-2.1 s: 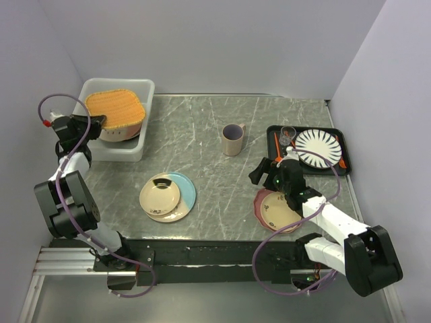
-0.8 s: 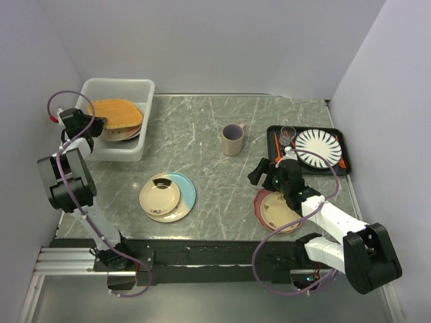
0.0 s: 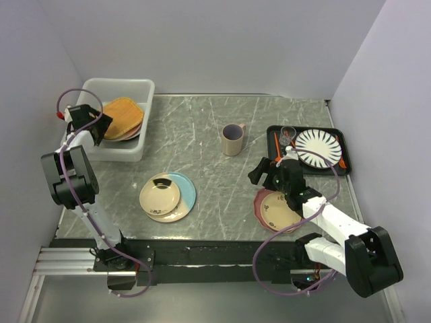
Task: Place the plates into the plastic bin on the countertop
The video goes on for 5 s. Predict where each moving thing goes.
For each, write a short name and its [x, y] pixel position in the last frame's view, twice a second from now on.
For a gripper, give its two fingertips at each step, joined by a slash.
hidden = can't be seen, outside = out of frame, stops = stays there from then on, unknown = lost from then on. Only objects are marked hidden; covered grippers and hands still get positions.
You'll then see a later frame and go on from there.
robot's left gripper: [103, 136]/[111, 120] [95, 129]/[107, 111] [107, 114]/[122, 98] [143, 117]/[161, 108] [187, 138]/[205, 135] [231, 168]/[247, 171] [252, 185]/[267, 190] [261, 194]/[275, 200] [265, 198]/[279, 204] [272, 201]/[277, 203] [274, 203]/[274, 203]
robot's right gripper: [249, 174]/[267, 179] [249, 173]/[267, 178] [250, 174]/[268, 179] [251, 173]/[270, 178] [257, 173]/[276, 179] [269, 173]/[287, 184] [282, 173]/[297, 187] [286, 174]/[299, 188] stops

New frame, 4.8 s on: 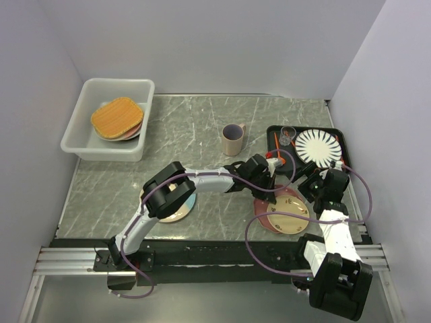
small cream floral plate: [288, 215] [281, 213] [267, 203] [254, 190] [245, 181] [238, 174] [229, 168] [212, 154] [190, 140] [171, 131] [157, 124]
robot's left gripper: [275, 203]/[275, 203] [267, 201]/[267, 201] [254, 191]/[254, 191] [241, 179]/[241, 179] [229, 172]/[229, 172] [223, 164]/[223, 164] [213, 161]/[213, 161] [196, 150]/[196, 150] [172, 139]/[172, 139] [153, 134]/[153, 134] [141, 131]/[141, 131]
robot's right gripper: [287, 172]/[299, 186] [286, 172]/[298, 186] [284, 172]/[296, 184] [274, 172]/[286, 181] [252, 177]/[264, 184] [243, 176]/[255, 182] stops

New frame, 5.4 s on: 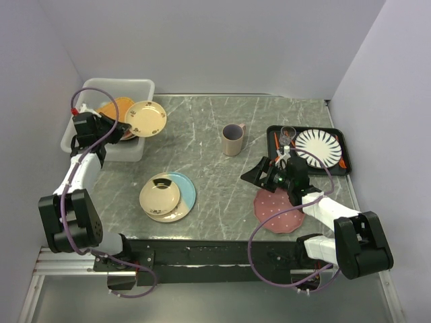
small cream floral plate: [145, 118] [130, 113] [120, 116] [116, 121] [118, 122] [121, 122] [110, 120] [106, 120] stops
robot's left gripper: [129, 125]/[129, 125] [112, 122]/[112, 122] [103, 126]/[103, 126] [102, 132]/[102, 132] [105, 131]/[105, 131] [109, 132]/[109, 130] [105, 137]/[112, 121] [103, 134]/[111, 117] [111, 133]/[121, 117] [120, 137]/[132, 123] [124, 140]/[137, 127]
robot's right gripper: [241, 176]/[254, 182] [242, 176]/[254, 182] [242, 177]/[254, 182] [242, 177]/[255, 183] [242, 177]/[254, 183] [241, 178]/[254, 183] [239, 179]/[252, 184] [232, 181]/[246, 185] [218, 181]/[232, 182] [195, 187]/[210, 186] [178, 188]/[193, 186]

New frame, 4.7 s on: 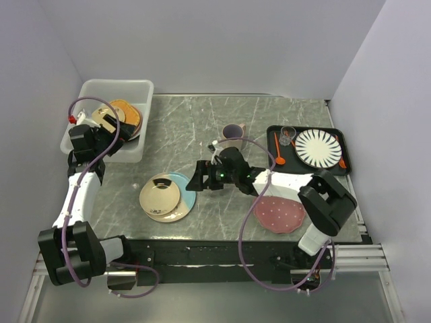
small cream plate with black patch: [160, 196] [160, 196] [160, 196] [160, 196] [159, 196] [160, 197] [164, 192] [184, 169] [193, 158] [197, 154] [199, 153]
robot's left gripper: [121, 140]/[135, 126] [124, 140]/[138, 128] [125, 141]/[139, 129] [126, 141]/[140, 129] [128, 142]/[142, 130] [130, 144]/[144, 132] [135, 142]/[149, 132] [148, 142]/[162, 135] [168, 146]/[179, 143] [180, 151]/[188, 149] [190, 156]/[190, 156]
robot's right gripper: [186, 188]/[201, 187] [175, 188]/[188, 187] [174, 193]/[185, 193] [172, 192]/[180, 192] [175, 192]/[176, 192] [176, 193]/[176, 193] [181, 187]/[181, 187] [199, 167]/[200, 167] [212, 154]/[213, 154] [215, 154]/[215, 154] [218, 153]/[218, 153]

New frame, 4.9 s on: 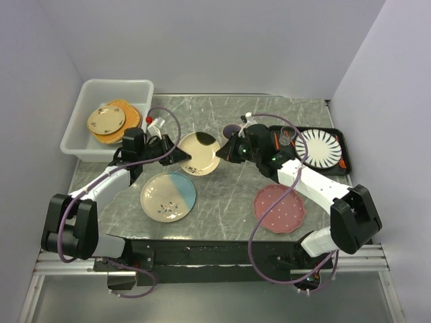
small cream plate with black patch: [199, 153] [200, 152] [198, 150] [197, 146] [184, 135] [160, 119] [137, 107] [130, 103] [119, 109] [114, 118] [114, 121]
robot's left gripper: [189, 157]/[190, 157] [190, 156]/[190, 156] [188, 154]/[189, 154] [187, 152]/[188, 152] [178, 137]/[179, 137] [154, 126]/[154, 125] [131, 115]/[131, 115] [126, 112]/[126, 112] [114, 115]/[114, 115] [114, 126]/[114, 126] [112, 131]/[116, 124]
robot's right gripper: [217, 153]/[217, 153] [216, 153]/[219, 153] [208, 149]/[223, 152] [210, 152]/[227, 154] [211, 156]/[228, 158] [211, 157]/[227, 159] [211, 158]/[227, 160] [209, 161]/[225, 163] [206, 163]/[222, 165] [203, 166]/[219, 167] [200, 168]/[216, 170]

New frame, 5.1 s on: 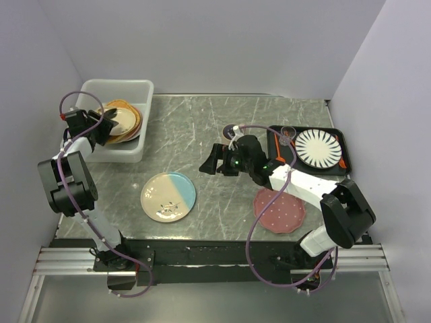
small cream plate with black patch: [114, 121] [109, 122] [105, 122] stops
large cream and blue plate: [168, 196] [168, 196] [168, 196] [168, 196] [168, 196] [172, 193] [178, 189] [186, 183] [187, 182] [189, 181] [192, 181]
robot's left gripper: [111, 134]/[117, 123] [95, 131]/[106, 113] [100, 127]/[112, 110] [133, 139]/[147, 127] [135, 150]/[151, 140] [139, 158]/[155, 147] [143, 171]/[160, 161] [148, 184]/[164, 173] [157, 190]/[171, 179] [166, 186]/[177, 175] [168, 188]/[179, 180]
robot's right gripper: [200, 169]/[216, 170] [197, 172]/[214, 173] [196, 178]/[212, 178] [193, 189]/[207, 189] [186, 187]/[197, 186] [191, 184]/[191, 184] [205, 179]/[205, 179] [213, 177]/[213, 177] [213, 177]/[213, 177] [216, 175]/[216, 175] [217, 174]/[217, 174]

